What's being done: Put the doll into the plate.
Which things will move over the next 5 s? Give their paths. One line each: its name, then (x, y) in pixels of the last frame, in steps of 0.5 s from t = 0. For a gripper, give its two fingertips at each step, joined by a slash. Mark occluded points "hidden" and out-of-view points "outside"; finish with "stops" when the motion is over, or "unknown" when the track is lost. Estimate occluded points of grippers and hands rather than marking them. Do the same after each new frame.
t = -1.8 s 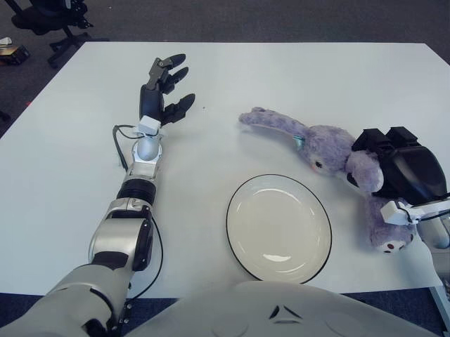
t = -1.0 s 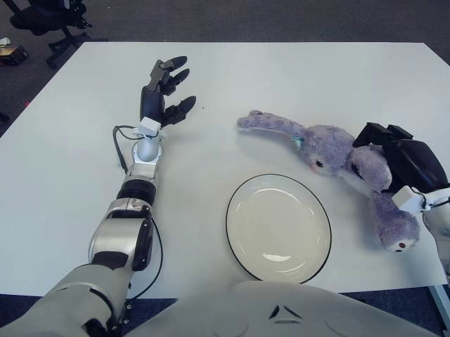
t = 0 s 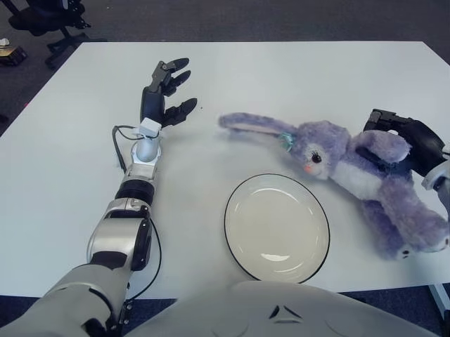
purple plush rabbit doll: (356, 171) (354, 156) (353, 140) (353, 120) (334, 118) (312, 124) (311, 123) (311, 123) (313, 123) (316, 120) (322, 118)
right gripper: (357, 150)/(361, 139) (361, 130)/(358, 127) (368, 107)/(358, 113) (373, 83)/(357, 94) (341, 86)/(341, 99) (325, 100)/(334, 104) (330, 110)/(338, 99) (333, 116)/(338, 103) (336, 121)/(341, 105) (350, 121)/(344, 94) (369, 111)/(363, 76)

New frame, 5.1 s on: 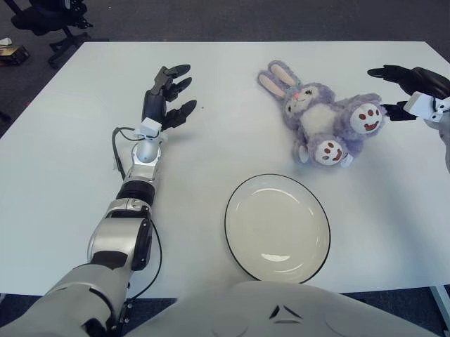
left gripper: (196, 101)/(190, 66) (196, 101)/(190, 66) (197, 101)/(191, 66) (197, 101)/(191, 66) (199, 102)/(194, 67) (201, 103)/(196, 68) (202, 103)/(197, 68) (203, 103)/(198, 69) (210, 109)/(207, 70) (226, 116)/(231, 61) (231, 121)/(238, 60)
right gripper: (373, 109)/(368, 72) (366, 88)/(385, 41) (363, 83)/(385, 22) (367, 62)/(392, 8) (365, 37)/(388, 0) (346, 50)/(355, 5) (345, 69)/(345, 29) (344, 88)/(335, 54) (345, 104)/(328, 77) (349, 105)/(328, 86) (346, 103)/(324, 89)

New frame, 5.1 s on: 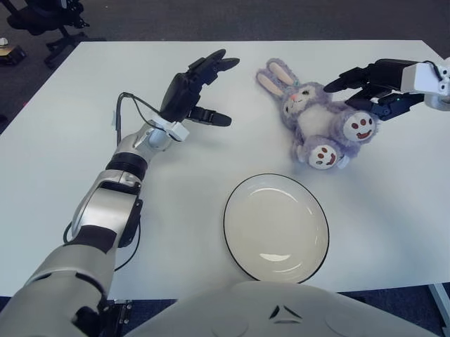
purple plush rabbit doll: (321, 118) (321, 117) (317, 115) (301, 114) (283, 116) (275, 119) (273, 120) (270, 121) stops
left gripper: (231, 122)/(239, 60) (231, 122)/(239, 59) (230, 122)/(238, 56) (230, 122)/(238, 54) (229, 122)/(237, 54) (228, 124)/(237, 55) (227, 128)/(241, 66) (226, 128)/(249, 77) (226, 123)/(255, 74) (229, 120)/(260, 75) (240, 120)/(277, 78)
right gripper: (345, 103)/(323, 89) (338, 103)/(318, 94) (331, 104)/(310, 98) (325, 105)/(296, 99) (321, 107)/(283, 101) (317, 114)/(280, 105) (320, 120)/(283, 107) (325, 118)/(282, 106) (336, 108)/(280, 100) (355, 79)/(296, 79) (371, 61)/(307, 72)

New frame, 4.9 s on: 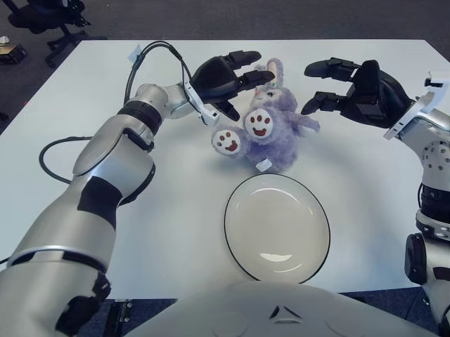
purple plush rabbit doll: (268, 124) (268, 124) (270, 124) (274, 124) (276, 125) (281, 124) (282, 123) (285, 122) (288, 121) (284, 120) (281, 118)
left gripper: (238, 119)/(274, 76) (245, 122)/(288, 84) (251, 125)/(298, 89) (257, 133)/(307, 106) (257, 139)/(307, 118) (258, 140)/(303, 123) (260, 143)/(298, 121) (263, 146)/(296, 120) (268, 148)/(296, 118) (266, 148)/(288, 116) (263, 146)/(282, 114)
right gripper: (371, 62)/(305, 72) (375, 58)/(314, 73) (388, 50)/(328, 69) (418, 32)/(357, 51) (444, 18)/(371, 34) (449, 22)/(407, 14) (449, 24)/(415, 11) (449, 25)/(417, 9) stops

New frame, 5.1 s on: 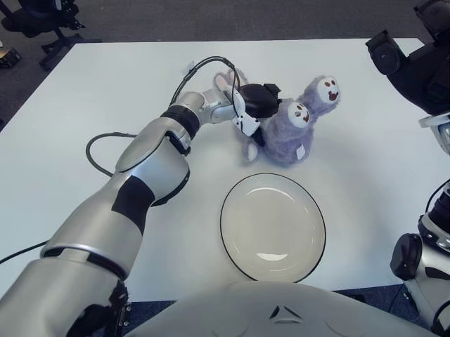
purple plush rabbit doll: (280, 117) (271, 112) (253, 105) (238, 98) (228, 93) (222, 80) (219, 71) (213, 63) (208, 59) (205, 55) (204, 53)
left gripper: (263, 146)/(281, 114) (258, 141)/(273, 109) (244, 133)/(257, 102) (232, 127)/(243, 95) (224, 123)/(233, 88) (217, 115)/(221, 77) (212, 108)/(213, 67) (205, 102)/(204, 57) (199, 98)/(199, 52) (196, 94)/(196, 48) (196, 92)/(195, 46)
right gripper: (449, 25)/(418, 8) (449, 25)/(418, 8) (449, 25)/(419, 8) (449, 25)/(419, 8) (449, 25)/(419, 8) (449, 25)/(420, 8) (416, 49)/(392, 38) (359, 88)/(345, 86) (336, 103)/(328, 97) (322, 114)/(318, 100) (313, 129)/(306, 104)

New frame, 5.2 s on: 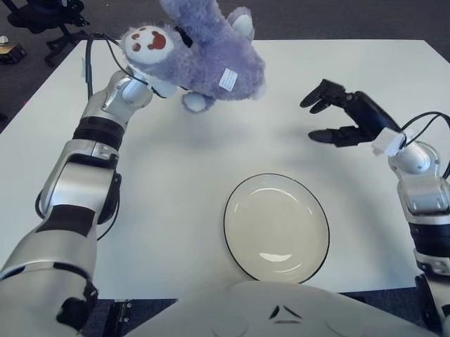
purple plush rabbit doll: (203, 52) (205, 48) (207, 44) (207, 42) (208, 38) (209, 35) (212, 35) (213, 36) stops
left gripper: (195, 91)/(194, 45) (198, 88)/(196, 40) (200, 86)/(197, 36) (202, 85)/(198, 33) (203, 82)/(199, 31) (204, 80)/(200, 28) (207, 80)/(203, 28) (209, 80)/(204, 29) stops
right gripper: (309, 136)/(301, 105) (302, 152)/(288, 109) (298, 159)/(284, 112) (296, 167)/(281, 119) (293, 175)/(278, 125) (291, 184)/(275, 132) (287, 187)/(271, 133) (278, 193)/(262, 137) (273, 197)/(257, 142) (269, 198)/(254, 145) (268, 195)/(253, 146)

